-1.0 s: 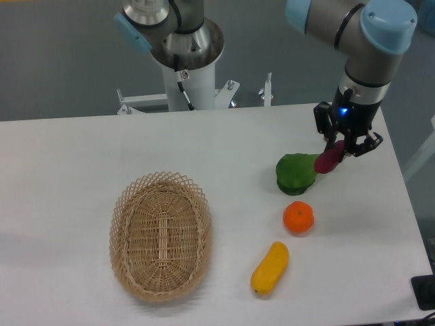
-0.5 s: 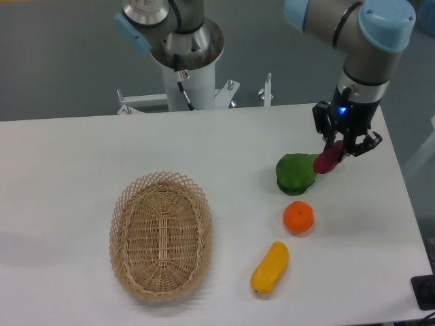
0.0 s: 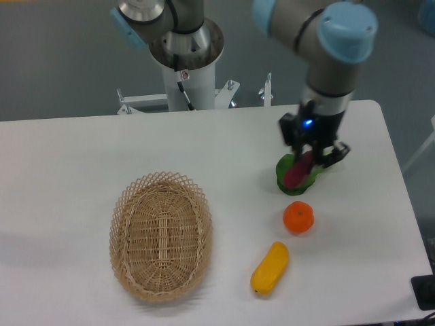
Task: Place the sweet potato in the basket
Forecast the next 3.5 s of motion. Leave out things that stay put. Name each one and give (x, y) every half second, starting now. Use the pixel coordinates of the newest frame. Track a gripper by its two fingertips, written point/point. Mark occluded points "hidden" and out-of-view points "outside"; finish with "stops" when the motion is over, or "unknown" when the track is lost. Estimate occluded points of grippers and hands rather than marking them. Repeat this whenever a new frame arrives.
purple sweet potato: (299, 169) (231, 199) (192, 216) (177, 223) (162, 230) (158, 232) stops
gripper: (312, 168)/(299, 160) (243, 197)/(229, 191) (185, 215)/(173, 209) (163, 227)/(153, 221) (172, 233)/(144, 215) (208, 247)/(173, 231) (300, 219)/(259, 203) (341, 183)/(301, 163)

